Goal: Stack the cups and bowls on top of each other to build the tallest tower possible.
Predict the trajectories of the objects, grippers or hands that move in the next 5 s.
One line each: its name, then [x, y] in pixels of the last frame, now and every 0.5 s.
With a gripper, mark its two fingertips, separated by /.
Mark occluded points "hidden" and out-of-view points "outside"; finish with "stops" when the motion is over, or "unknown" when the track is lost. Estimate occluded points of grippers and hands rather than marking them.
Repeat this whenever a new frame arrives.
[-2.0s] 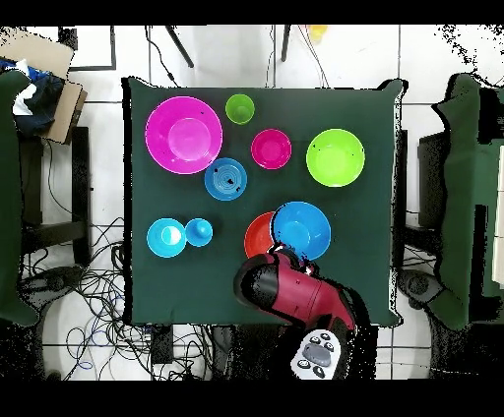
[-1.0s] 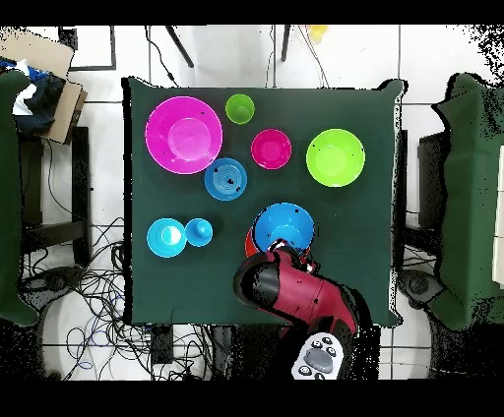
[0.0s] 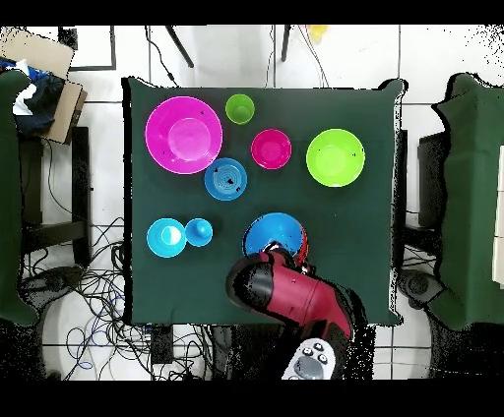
large blue bowl: [273, 243] [258, 262] [263, 270] [264, 270] [268, 265] [272, 267] [276, 267] [274, 264] [274, 260] [279, 253] [288, 241]
gripper: [297, 254]/[297, 254] [286, 271]/[286, 271] [290, 282]/[290, 282] [291, 282]/[291, 282] [294, 277]/[294, 277] [298, 278]/[298, 278] [302, 279]/[302, 279] [301, 273]/[301, 273] [300, 271]/[300, 271] [302, 267]/[302, 267] [305, 260]/[305, 260]

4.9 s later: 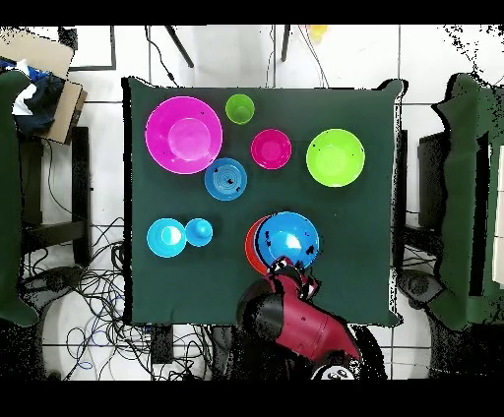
large blue bowl: [288, 242] [289, 239] [283, 239] [255, 254] [246, 279] [253, 289] [258, 293] [263, 293] [273, 286] stops
red bowl: [276, 245] [276, 245] [276, 245] [276, 245] [276, 245] [276, 245] [276, 245] [277, 247] [278, 253] [276, 261] [275, 264]
yellow-orange cup: hidden hidden hidden [276, 268] [282, 251] [275, 239] [270, 234] [270, 236] [272, 245] [271, 265] [270, 274]
gripper: [304, 261]/[304, 261] [305, 258]/[305, 258] [302, 257]/[302, 257] [281, 262]/[281, 262] [272, 293]/[272, 293] [278, 303]/[278, 303] [284, 308]/[284, 308] [290, 305]/[290, 305] [299, 293]/[299, 293] [298, 297]/[298, 297] [297, 298]/[297, 298]

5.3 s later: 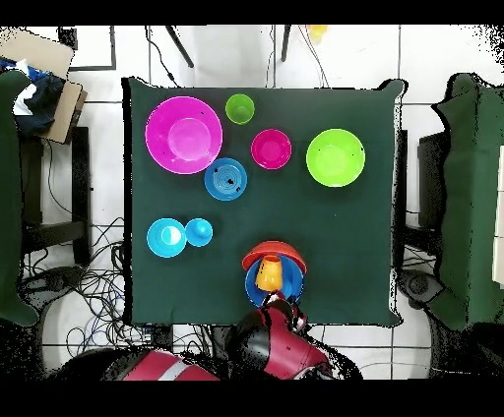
large blue bowl: [274, 282] [266, 292] [266, 291] [268, 290] [279, 287] [288, 281] [296, 275] [293, 275] [290, 277] stops
red bowl: [274, 263] [276, 242] [276, 242] [276, 242] [277, 248] [282, 255] [287, 261] [283, 259] [280, 255] [277, 249] [276, 247]
yellow-orange cup: [269, 273] [263, 282] [262, 281] [264, 280] [275, 280] [286, 274] [296, 267] [291, 267] [286, 268] stops
gripper: [296, 295]/[296, 295] [291, 304]/[291, 304] [291, 304]/[291, 304] [295, 303]/[295, 303] [312, 290]/[312, 290] [317, 290]/[317, 290] [318, 288]/[318, 288] [317, 287]/[317, 287] [311, 291]/[311, 291] [312, 290]/[312, 290] [316, 290]/[316, 290]

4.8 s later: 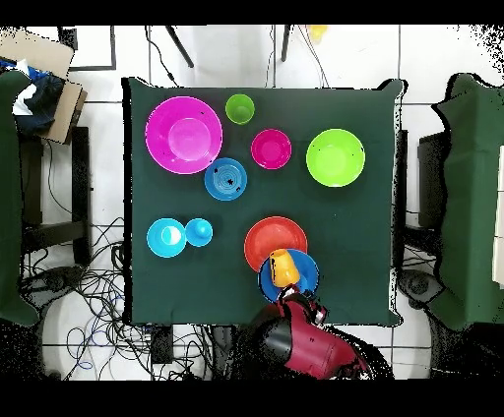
large blue bowl: [288, 277] [291, 278] [291, 278] [291, 277] [292, 277] [297, 284] [303, 291] [302, 291] [309, 296] [319, 305] [319, 305]
yellow-orange cup: [284, 268] [287, 269] [287, 269] [287, 268] [287, 269] [293, 274] [298, 283] [297, 283] [305, 289] [317, 300] [317, 300]
gripper: [313, 290]/[313, 290] [316, 290]/[316, 290] [317, 288]/[317, 288] [316, 288]/[316, 288] [316, 287]/[316, 287] [323, 294]/[323, 294] [331, 298]/[331, 298] [329, 296]/[329, 296] [322, 291]/[336, 300] [322, 291]/[336, 300] [358, 317]/[371, 329]

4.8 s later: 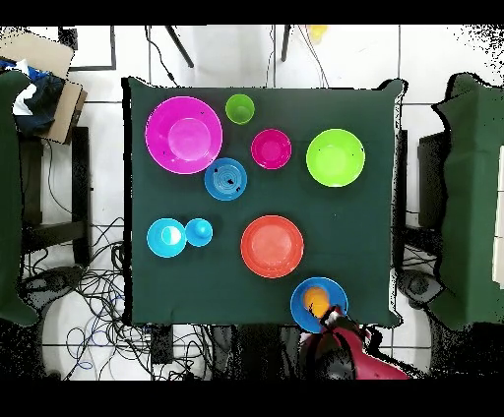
gripper: [339, 301]/[352, 311] [369, 332]/[381, 346] [321, 325]/[337, 336] [331, 319]/[346, 330] [298, 297]/[312, 305] [300, 304]/[314, 311] [305, 305]/[319, 314] [310, 309]/[323, 320] [318, 284]/[332, 294] [322, 258]/[336, 267] [319, 250]/[332, 259]

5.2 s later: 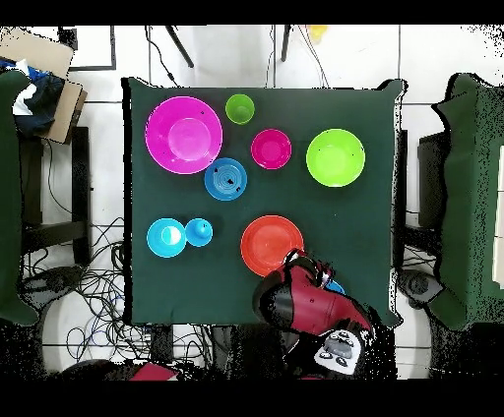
gripper: [314, 248]/[328, 257] [317, 238]/[330, 247] [318, 227]/[330, 236] [314, 220]/[326, 230] [306, 215]/[318, 224] [305, 215]/[317, 224] [320, 230]/[332, 241] [343, 257]/[355, 268] [337, 259]/[350, 270] [322, 255]/[336, 265] [289, 259]/[302, 269]

